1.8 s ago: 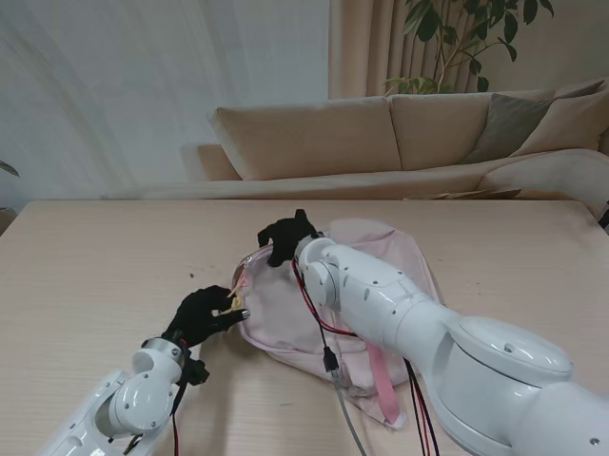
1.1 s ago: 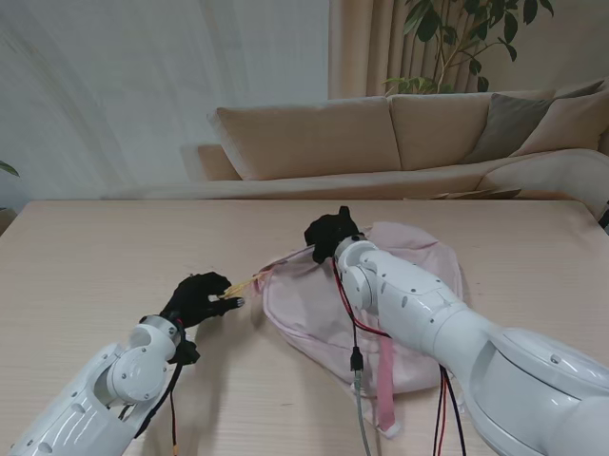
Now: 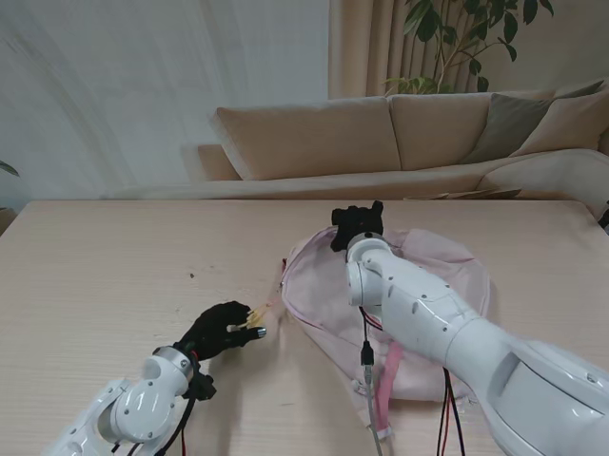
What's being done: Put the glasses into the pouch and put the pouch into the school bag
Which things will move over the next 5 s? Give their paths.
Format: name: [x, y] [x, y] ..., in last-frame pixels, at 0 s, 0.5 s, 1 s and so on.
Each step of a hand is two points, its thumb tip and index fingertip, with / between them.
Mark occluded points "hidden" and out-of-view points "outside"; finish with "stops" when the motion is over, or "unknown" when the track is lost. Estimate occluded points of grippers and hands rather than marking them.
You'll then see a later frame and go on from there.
pink school bag: [388, 313] [388, 313] [388, 313] [389, 310] [397, 299] [407, 298] [406, 299] [403, 299] [401, 298] [388, 297] [381, 294]
left robot hand: [263, 332]/[246, 322] [260, 329]/[243, 320] [257, 328]/[240, 319] [255, 324]/[238, 315] [263, 316]/[247, 308] [288, 341]/[272, 329] [290, 348]/[275, 335] [282, 343]/[266, 331] [280, 339]/[264, 328] [272, 330]/[256, 321] [273, 332]/[257, 322]
right robot hand: [335, 249]/[335, 226] [319, 268]/[294, 253] [306, 279]/[275, 270] [303, 271]/[290, 264] [317, 247]/[311, 231] [331, 239]/[329, 220] [327, 246]/[318, 227] [328, 260]/[292, 245] [323, 267]/[304, 258] [308, 261]/[296, 247] [300, 254]/[295, 236]

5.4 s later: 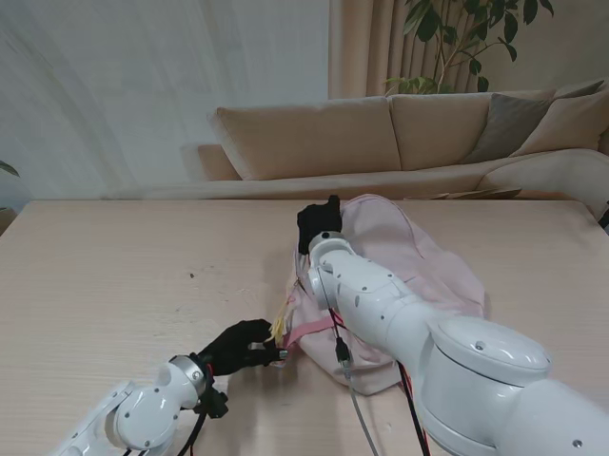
left robot hand: [285, 353]/[269, 340] [281, 347]/[271, 325] [278, 339]/[274, 309] [276, 323]/[271, 290] [267, 314]/[260, 288] [258, 295]/[251, 282] [244, 276]/[241, 273] [253, 270]/[251, 248] [257, 251]/[256, 232] [258, 254]/[258, 236] [265, 257]/[265, 237]
right robot hand: [303, 253]/[301, 234] [303, 254]/[299, 232] [303, 254]/[298, 230] [293, 249]/[297, 228] [302, 262]/[302, 239] [308, 269]/[308, 245] [310, 270]/[309, 247] [310, 258]/[310, 235] [312, 219]/[314, 188] [341, 250]/[334, 224] [336, 266]/[330, 240]

